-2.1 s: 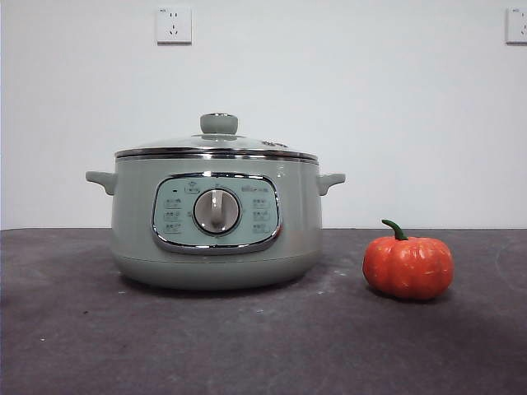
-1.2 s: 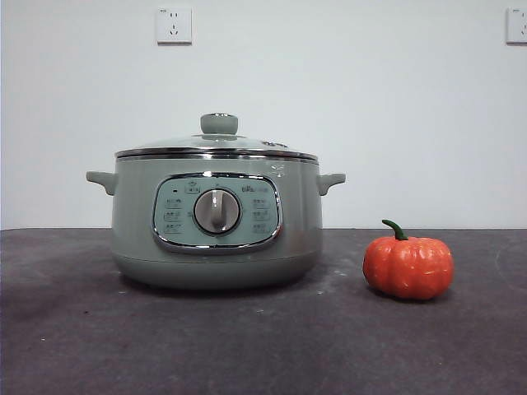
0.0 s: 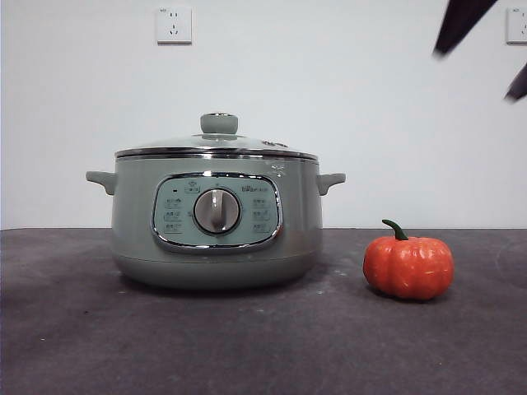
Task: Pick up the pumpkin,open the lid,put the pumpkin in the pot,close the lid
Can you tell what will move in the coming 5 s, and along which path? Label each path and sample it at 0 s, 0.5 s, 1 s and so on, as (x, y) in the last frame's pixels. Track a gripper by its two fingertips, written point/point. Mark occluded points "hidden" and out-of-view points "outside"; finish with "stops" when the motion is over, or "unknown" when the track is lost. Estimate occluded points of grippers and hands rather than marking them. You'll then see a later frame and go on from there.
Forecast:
orange pumpkin: (408, 266) (408, 266) (408, 265) (424, 186) (463, 26) (470, 23) (470, 23) (470, 23) (454, 25) (413, 32) (264, 83)
glass lid with green knob: (217, 143) (217, 143) (217, 143) (217, 143) (217, 143) (217, 143) (217, 143) (217, 143) (195, 100) (141, 2) hidden
left gripper: outside outside outside outside (135, 47)/(181, 10) (202, 123)/(247, 104) (201, 133)/(254, 121) (207, 129)/(238, 125) (207, 128)/(238, 124) outside outside
right gripper: (438, 55)/(509, 100) (370, 219)/(436, 221) (374, 275)/(445, 264) (389, 192)/(460, 187) (422, 26)/(504, 39) (428, 21)/(511, 36) (428, 21)/(511, 36) (428, 21)/(511, 36) (414, 23)/(494, 39) (376, 27)/(450, 46) (234, 82)/(292, 97)

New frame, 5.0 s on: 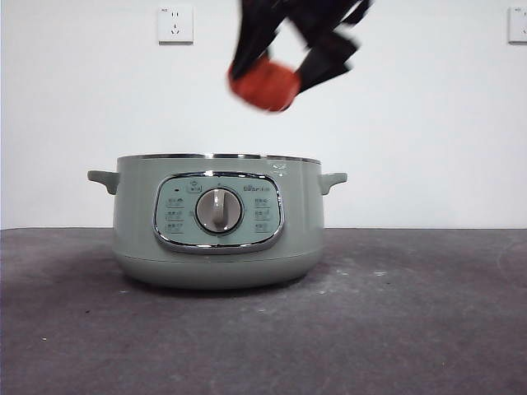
glass lid with green knob: hidden hidden hidden hidden (168, 26) (194, 72) (213, 120) (214, 130) (219, 142) stops
left gripper: outside outside outside outside outside (195, 65)/(231, 64) (203, 95)/(237, 95) (205, 109)/(237, 107) (209, 129)/(240, 125) (208, 130)/(240, 128) (196, 132)/(241, 122)
right gripper: (235, 77)/(293, 93) (211, 190)/(265, 191) (207, 209)/(273, 207) outside outside outside outside outside outside outside outside

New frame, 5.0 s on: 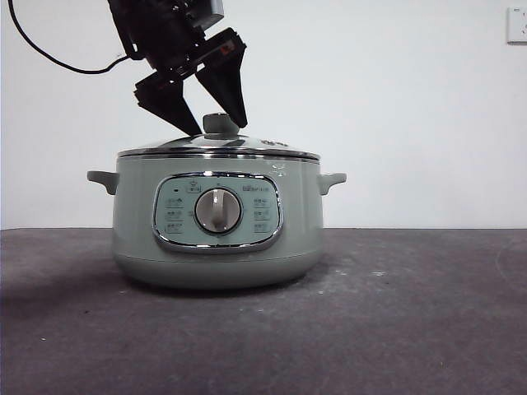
left gripper: (199, 136)/(244, 127) (126, 40)/(174, 0) outside outside outside outside outside outside outside outside outside

